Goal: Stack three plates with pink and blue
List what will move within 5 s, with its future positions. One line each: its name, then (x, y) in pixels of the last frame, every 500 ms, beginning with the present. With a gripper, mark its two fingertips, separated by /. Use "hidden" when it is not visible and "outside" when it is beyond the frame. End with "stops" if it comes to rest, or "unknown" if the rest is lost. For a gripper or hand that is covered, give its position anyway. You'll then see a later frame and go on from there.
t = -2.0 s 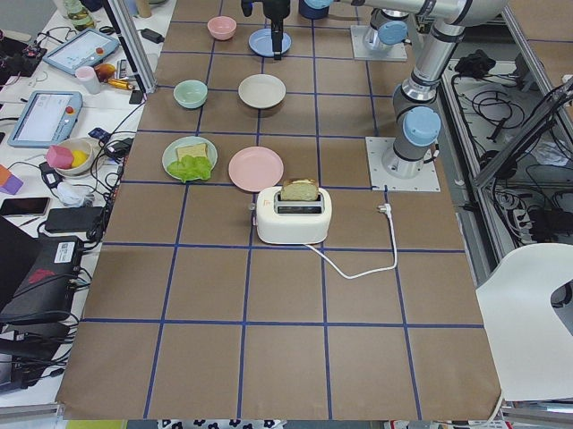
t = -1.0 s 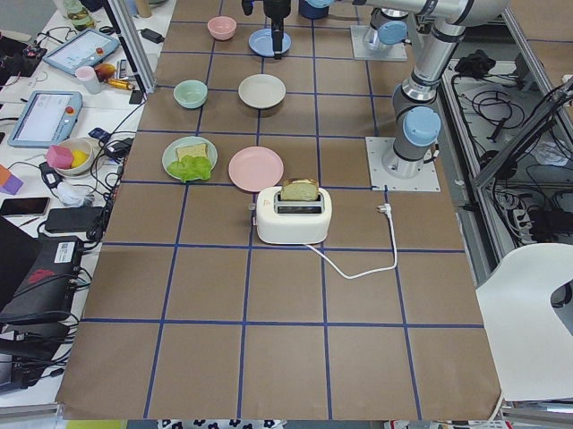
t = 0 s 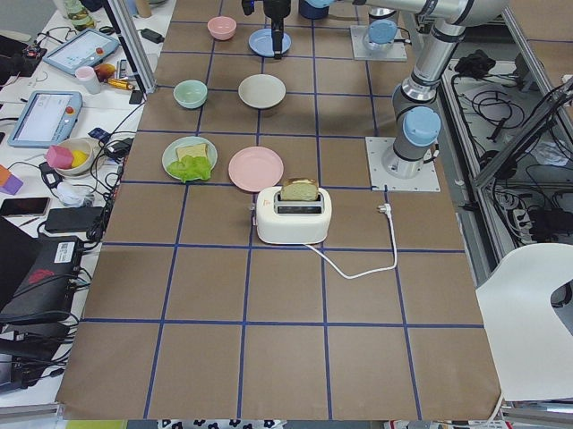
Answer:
blue plate: (269, 42) (269, 42) (269, 42) (267, 43) (265, 43) (263, 42) (260, 37) (258, 33) stops
left gripper: outside outside (264, 33)/(264, 30) (265, 34)/(265, 31) (266, 35)/(266, 32) (266, 32)/(266, 30) (264, 27)/(264, 24) (262, 22)/(262, 19) stops

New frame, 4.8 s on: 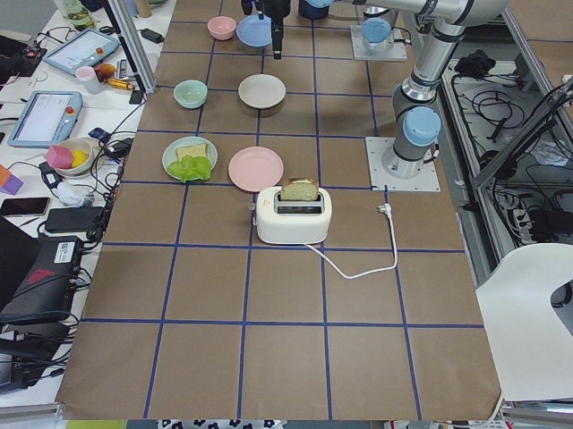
pink plate: (256, 169) (256, 169) (256, 169) (256, 169) (256, 167) (256, 164) (255, 161) (259, 129) (262, 95) (263, 85) (264, 86)
right gripper: (278, 59)/(278, 55) (271, 76)/(270, 71) (264, 94)/(263, 88) (262, 132)/(261, 128) (261, 145)/(259, 141) (260, 142)/(259, 139) (259, 140)/(259, 137) (261, 109)/(261, 106) (263, 76)/(263, 74) (263, 66)/(263, 63) (265, 67)/(265, 65)

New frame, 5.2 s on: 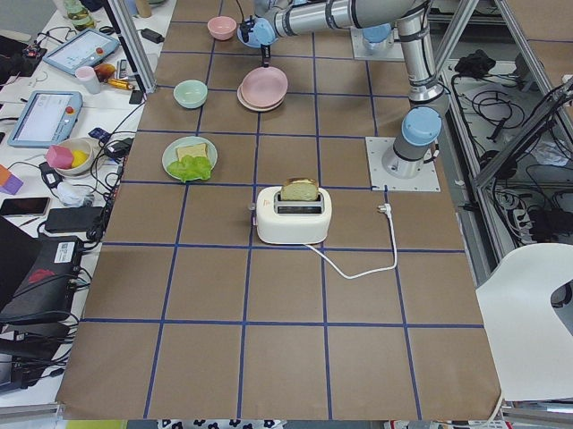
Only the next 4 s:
blue plate: (259, 31) (259, 31) (258, 44) (257, 59) (257, 71) (261, 79) (262, 83) (262, 87) (261, 89)
left gripper: (261, 20)/(261, 18) (261, 20)/(261, 18) (262, 32)/(262, 30) (262, 46)/(262, 43) (264, 57)/(264, 54) (267, 64)/(267, 61) (262, 61)/(262, 58) (252, 53)/(252, 49) (244, 46)/(244, 42)
right gripper: (266, 68)/(266, 65) (258, 66)/(258, 62) (262, 62)/(262, 58) (268, 57)/(268, 53) stops

